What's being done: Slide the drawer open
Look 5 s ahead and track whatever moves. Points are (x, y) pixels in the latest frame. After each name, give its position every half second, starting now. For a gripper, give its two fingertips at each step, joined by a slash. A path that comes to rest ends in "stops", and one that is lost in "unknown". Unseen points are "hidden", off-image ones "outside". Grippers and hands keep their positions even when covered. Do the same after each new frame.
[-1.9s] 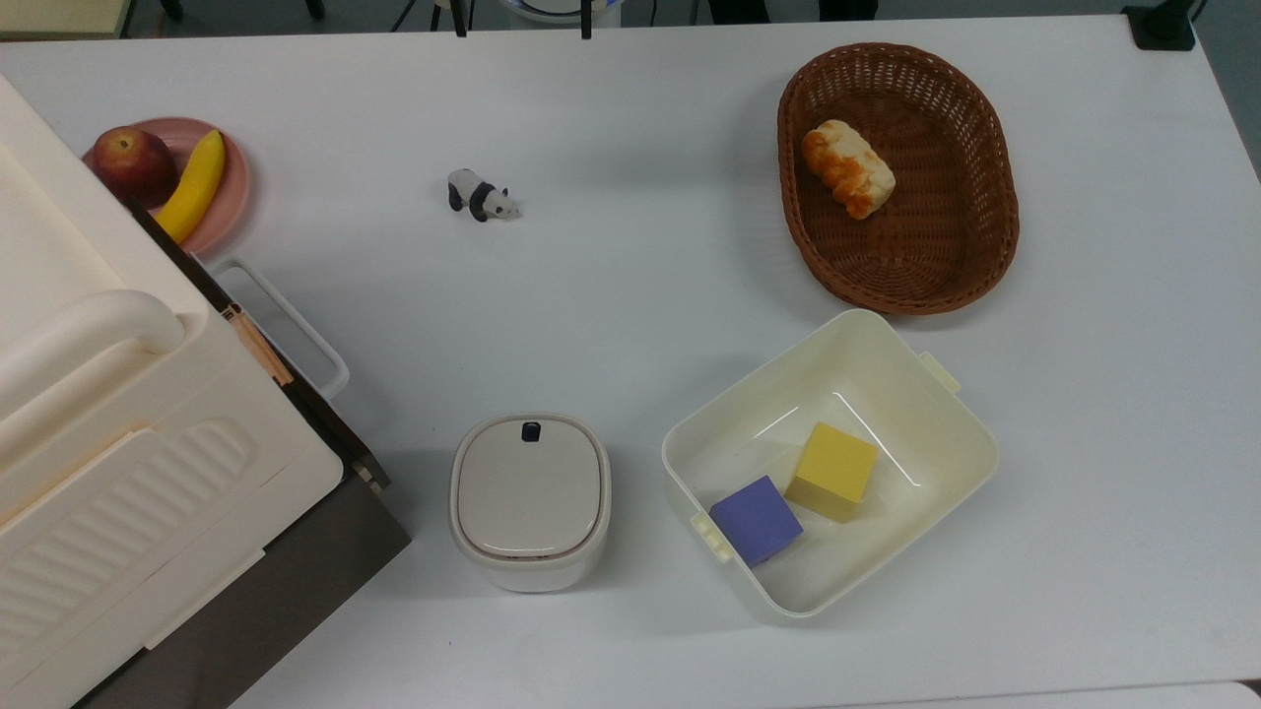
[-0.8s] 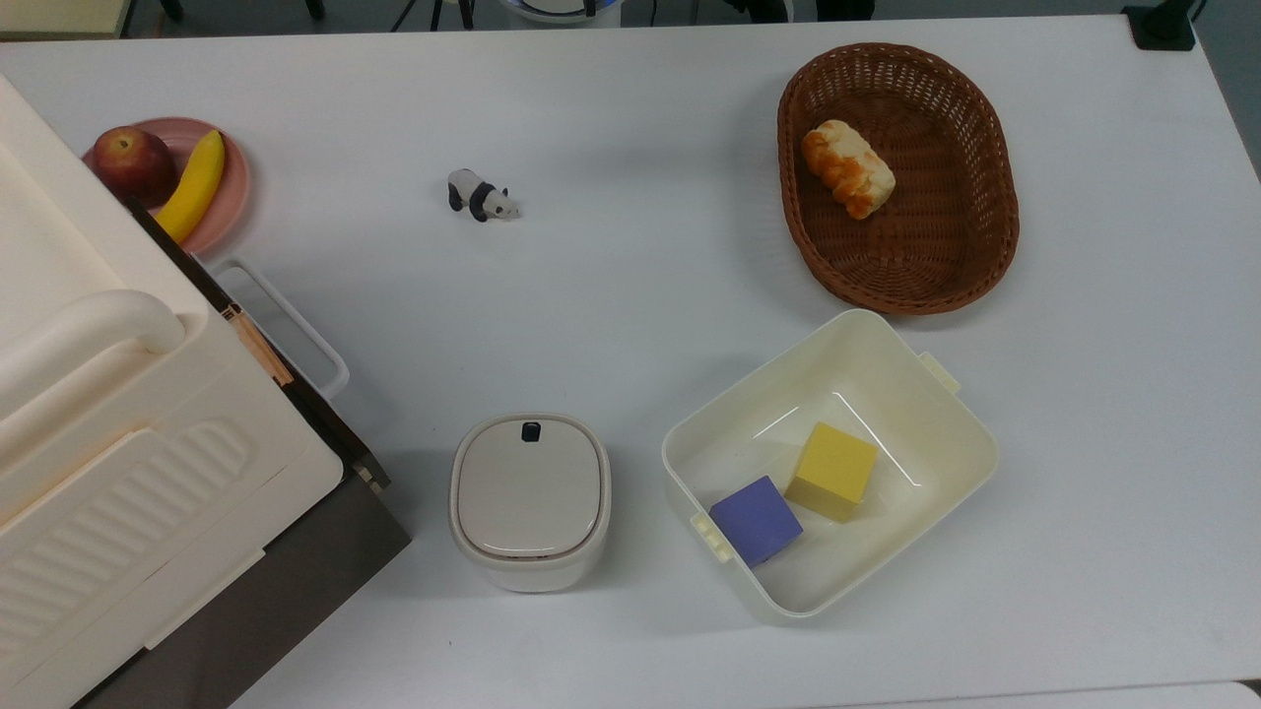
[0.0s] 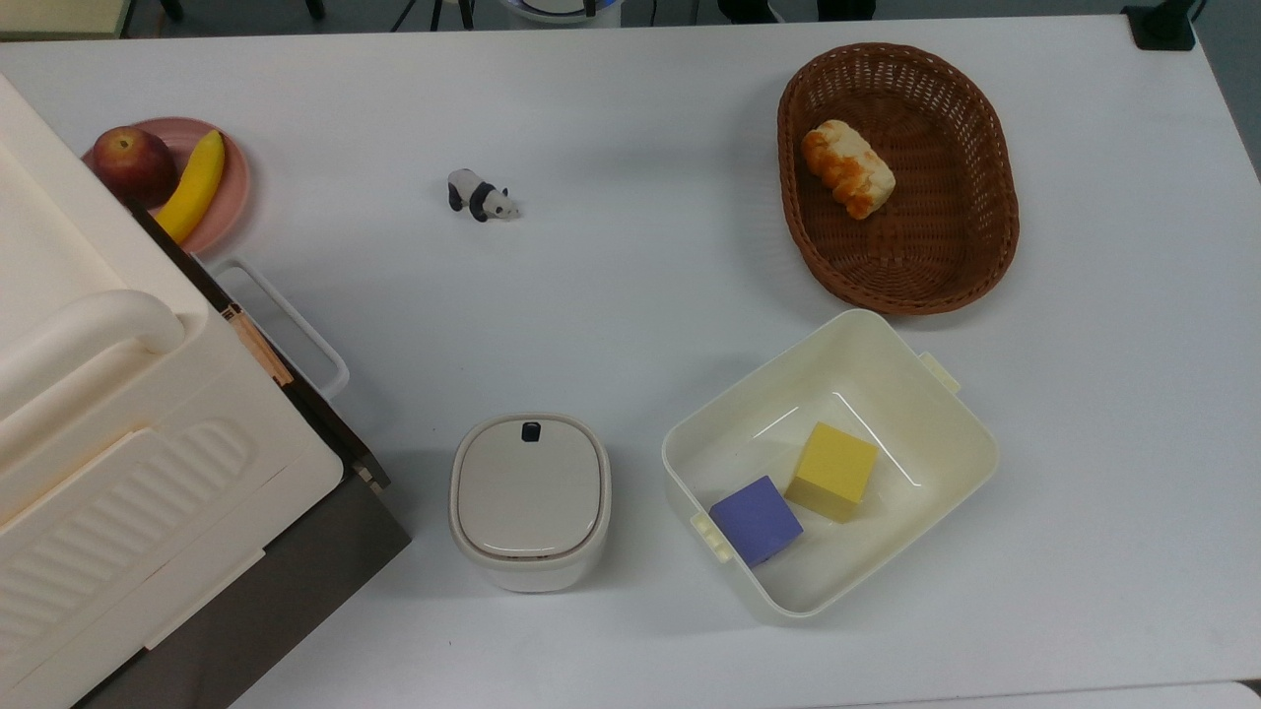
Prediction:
gripper: (474, 20)/(585, 10) (475, 28)/(586, 12) (423, 100)/(519, 57) (338, 227)/(432, 183) (312, 272)/(406, 230) (291, 288)/(383, 246) (262, 300)/(357, 262) (259, 301)/(355, 263) (262, 305)/(356, 267) stops

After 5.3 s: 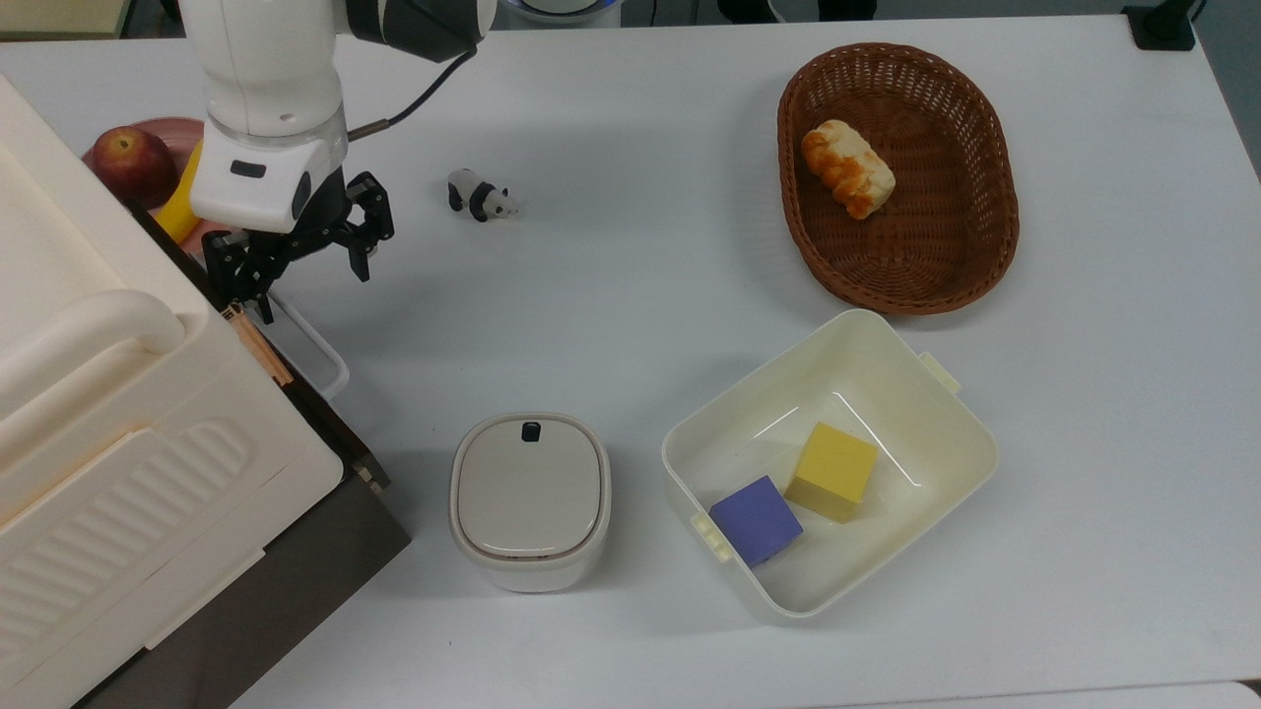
wooden drawer with white handle: (233, 378) (233, 378) (233, 378) (233, 378) (233, 378) (234, 377) (237, 375) (243, 370) (244, 368) (246, 367) (254, 360)
gripper: (268, 314)/(357, 276) (273, 315)/(353, 281) (272, 315)/(351, 282) (274, 315)/(344, 286) (281, 314)/(338, 292) (281, 314)/(337, 292) (289, 313)/(325, 299) (297, 310)/(315, 303) (299, 309)/(313, 304) stops

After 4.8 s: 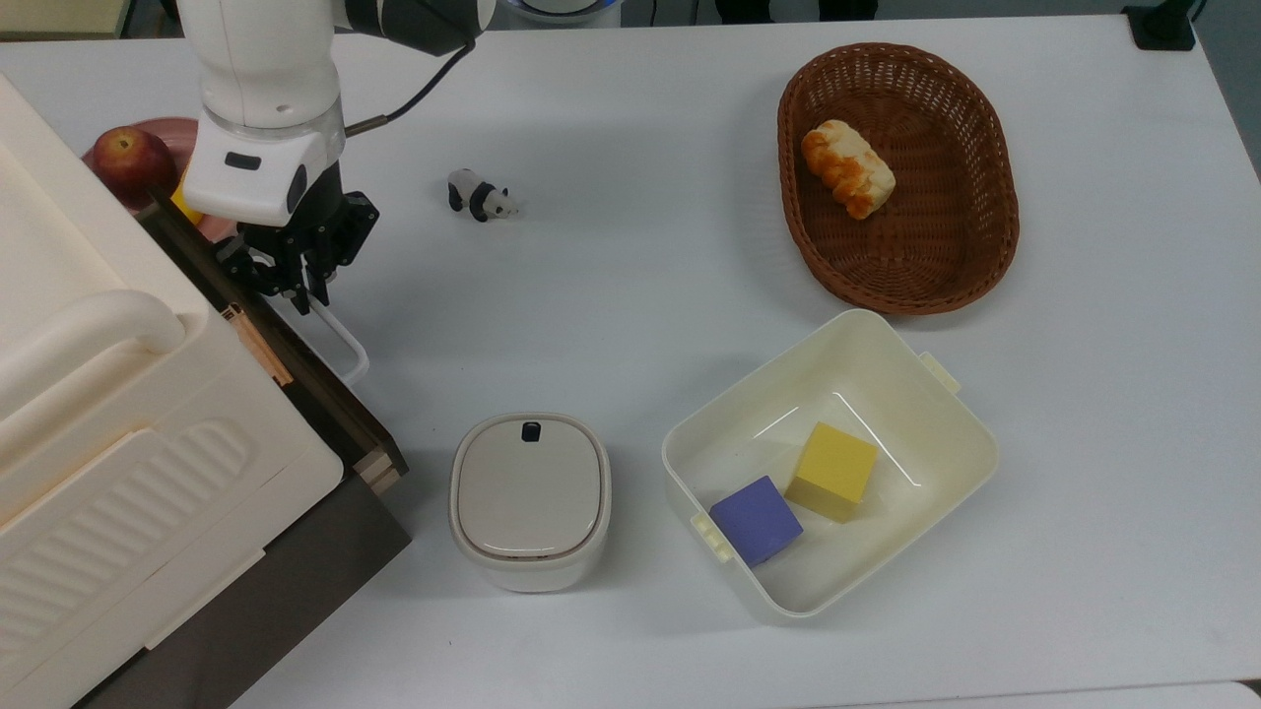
wooden drawer with white handle: (248, 364) (265, 352) (295, 327) (310, 315) (313, 313) (319, 310) stops
gripper: (304, 306)/(317, 301) (323, 295)/(336, 289) (372, 274)/(384, 268) (397, 272)/(408, 265) (398, 272)/(408, 266) (406, 270)/(416, 264) (409, 270)/(421, 262) (415, 271)/(447, 250) (413, 242)/(439, 226) (420, 213)/(462, 192) (487, 128)/(595, 130)

